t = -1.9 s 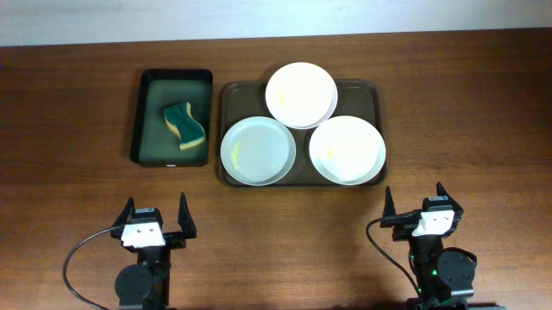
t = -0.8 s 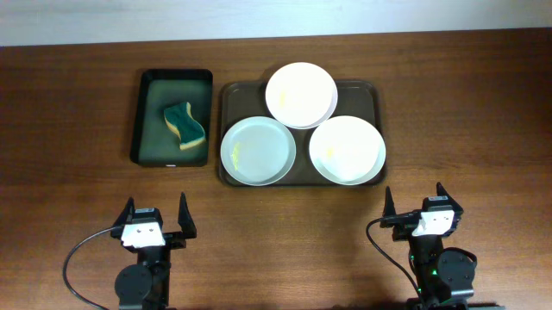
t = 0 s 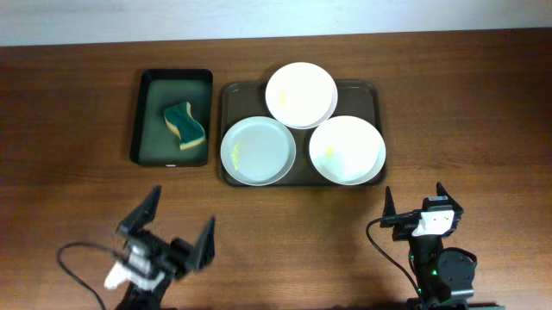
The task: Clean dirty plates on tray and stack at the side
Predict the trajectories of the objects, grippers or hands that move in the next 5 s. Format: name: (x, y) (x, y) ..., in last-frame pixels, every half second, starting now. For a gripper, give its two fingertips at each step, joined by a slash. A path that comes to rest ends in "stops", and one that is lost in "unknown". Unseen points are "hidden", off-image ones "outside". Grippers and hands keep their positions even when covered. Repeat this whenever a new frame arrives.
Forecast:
robot's left gripper: (160, 187)/(210, 214) (159, 165)/(215, 200) (181, 125)/(223, 149) (152, 121)/(200, 121) (151, 120)/(189, 105) (159, 116)/(189, 100) (173, 120)/(185, 114) (169, 135)/(201, 117) (195, 130)/(195, 130) (195, 136)/(197, 135) (171, 133)/(192, 122)

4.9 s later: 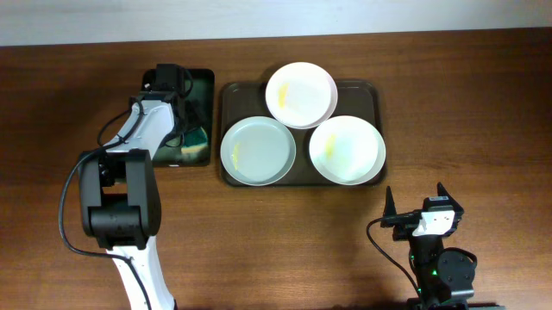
green and yellow sponge: (189, 133) (190, 137) (186, 138) (183, 119) (181, 106) (178, 97) (173, 99) (177, 116) (196, 118) (244, 136) (272, 163)
robot's left gripper: (167, 136)/(198, 120) (168, 139)/(201, 123) (186, 134)/(186, 134) (176, 105)/(177, 104) (177, 109)/(178, 109) (180, 101)/(181, 100) (178, 104)/(179, 104) (167, 89)/(168, 88) (171, 82)/(172, 81) (255, 142)/(256, 142) (267, 156)/(280, 154)

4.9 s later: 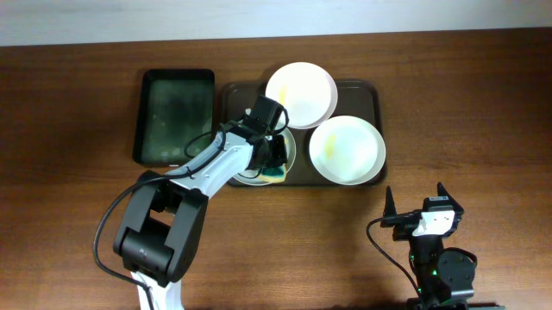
green and yellow sponge: (273, 164) (268, 156) (267, 154) (266, 152) (266, 151) (267, 151) (267, 151) (268, 152) (268, 154) (264, 157) (250, 163)
robot's left gripper: (269, 158)/(279, 156) (251, 146)/(269, 141) (230, 132)/(268, 123) (223, 145)/(261, 134) (212, 148)/(249, 133) (213, 149)/(250, 133) (213, 149)/(250, 134) (226, 151)/(259, 140) (251, 156)/(271, 149) (259, 155)/(270, 151) (240, 162)/(240, 162)
robot's right gripper: (389, 188)/(436, 184) (385, 185)/(433, 177) (366, 192)/(411, 162) (329, 133)/(352, 112) (316, 107)/(329, 106) (295, 132)/(304, 130) (290, 140)/(297, 138) (293, 141)/(294, 141) stops

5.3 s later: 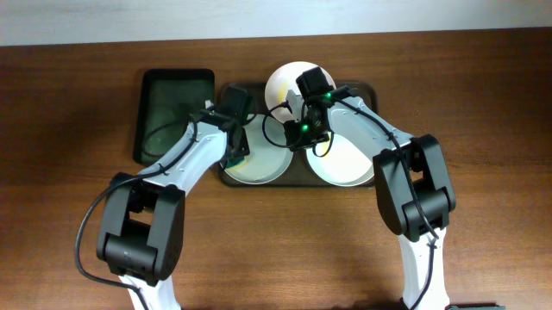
green and yellow sponge: (235, 155) (250, 150) (247, 138) (225, 122) (179, 134) (162, 138) (167, 138) stops
pale blue plate: (255, 149) (259, 152) (260, 153) (259, 153) (264, 136) (247, 104) (257, 106) (269, 109) (274, 103) (404, 81) (414, 106)
robot's left gripper: (224, 151)/(224, 151) (249, 142)/(249, 142) (244, 151)/(244, 151) (198, 130)/(198, 130) (171, 127)/(171, 127) (155, 130)/(155, 130) (160, 129)/(160, 129) stops
robot's right gripper: (290, 145)/(291, 145) (292, 145)/(292, 145) (295, 145)/(295, 145) (294, 145)/(295, 145) (302, 119)/(303, 119) (273, 79)/(273, 79) (266, 79)/(266, 79) (278, 83)/(278, 82) (292, 81)/(292, 80) (451, 84)/(451, 84) (434, 105)/(465, 117)

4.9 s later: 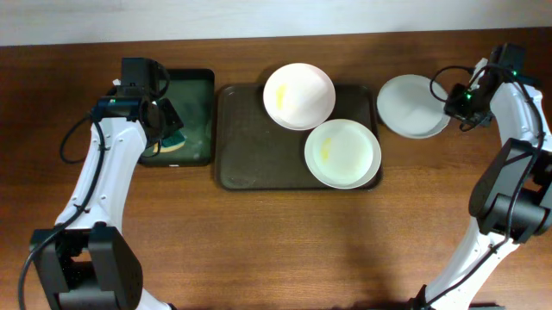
green and yellow sponge: (169, 138) (169, 138) (170, 138) (172, 137) (183, 134) (222, 134) (261, 141) (257, 145) (242, 145) (255, 146) (250, 147)
pale pink plate: (299, 96) (299, 96) (299, 96) (287, 102) (271, 117) (263, 140) (264, 143) (263, 143) stops
robot's left gripper: (161, 129)/(161, 129) (162, 129)/(162, 129) (163, 129)/(163, 129) (164, 129)/(164, 129) (175, 126)/(175, 126) (221, 124)/(221, 124) (262, 133)/(262, 133) (248, 147)/(248, 147) (225, 137)/(225, 137) (257, 130)/(257, 130) (242, 145)/(242, 145)
robot's right gripper: (444, 108)/(460, 115) (378, 60)/(411, 65) (328, 94)/(348, 97) (323, 105)/(332, 106) (297, 124)/(298, 124) (298, 140)/(298, 140) stops

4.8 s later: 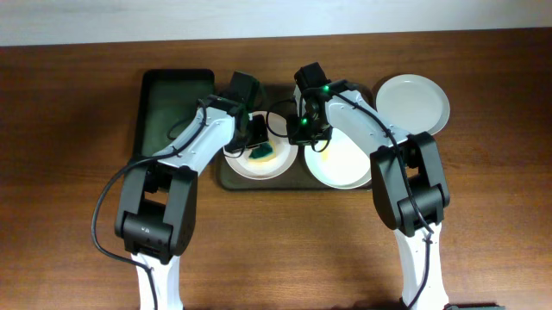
green and yellow sponge: (261, 146) (227, 147) (200, 114) (187, 124) (174, 134) stops
pale pink plate: (260, 146) (258, 146) (273, 120) (279, 104) (285, 88) (336, 95) (387, 102) (413, 104) stops
greenish white plate: (342, 153) (342, 153) (342, 153) (342, 153) (342, 153) (342, 153) (342, 153) (342, 153) (342, 153) (342, 153) (330, 154)
robot's left gripper: (255, 142)/(255, 142) (218, 141)/(218, 141) (186, 105)/(186, 105) (162, 119)/(162, 119) (167, 125)/(167, 125) stops
robot's right gripper: (296, 142)/(296, 142) (294, 143)/(294, 143) (308, 104)/(309, 104) (305, 73)/(305, 73) (296, 67)/(296, 67) (347, 81)/(348, 81) (463, 99)/(464, 99) (429, 116)/(450, 129) (361, 126)/(389, 131) (350, 121)/(377, 111) (348, 137)/(366, 130)

